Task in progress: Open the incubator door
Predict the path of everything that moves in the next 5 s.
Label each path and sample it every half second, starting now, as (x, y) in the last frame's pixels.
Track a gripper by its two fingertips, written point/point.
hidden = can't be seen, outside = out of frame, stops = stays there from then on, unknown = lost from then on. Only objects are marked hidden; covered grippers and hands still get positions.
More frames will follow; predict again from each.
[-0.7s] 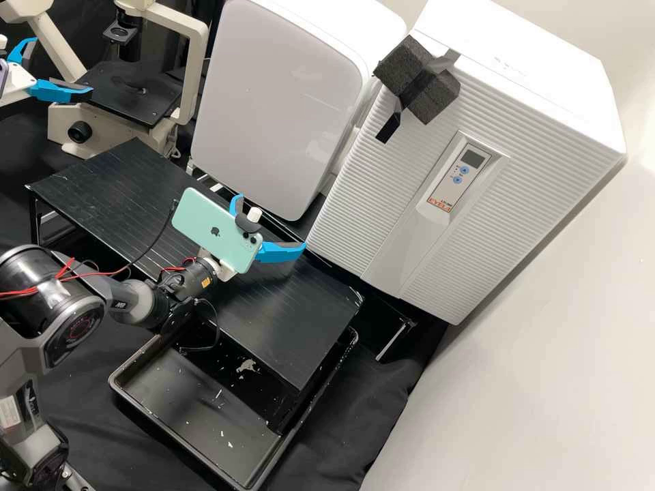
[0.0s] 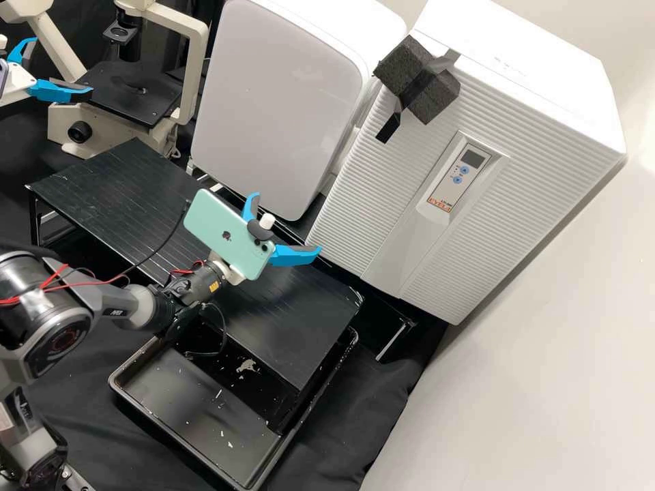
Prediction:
right gripper: (259, 194)/(321, 248) (293, 162)/(350, 226) (327, 130)/(378, 205) (349, 126)/(392, 199) (356, 136)/(393, 205) (356, 137)/(393, 204) (356, 136)/(391, 193) (356, 136)/(386, 180) (355, 138)/(382, 176) (354, 140)/(378, 174) (353, 143)/(374, 171)

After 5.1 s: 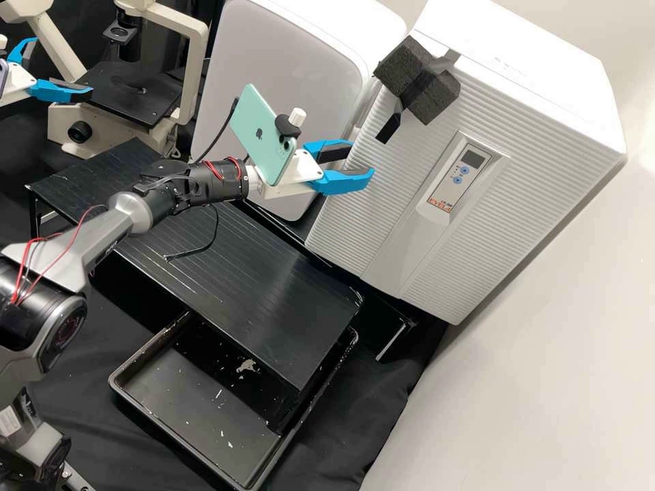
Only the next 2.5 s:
white ribbed incubator door: (451, 184) (451, 188) (451, 192) (454, 205) (463, 231) (471, 252)
right gripper: (353, 143)/(374, 171) (351, 154)/(370, 180) (349, 164)/(366, 190) (354, 184)/(368, 210) (370, 216)/(378, 247) (383, 242)/(387, 277)

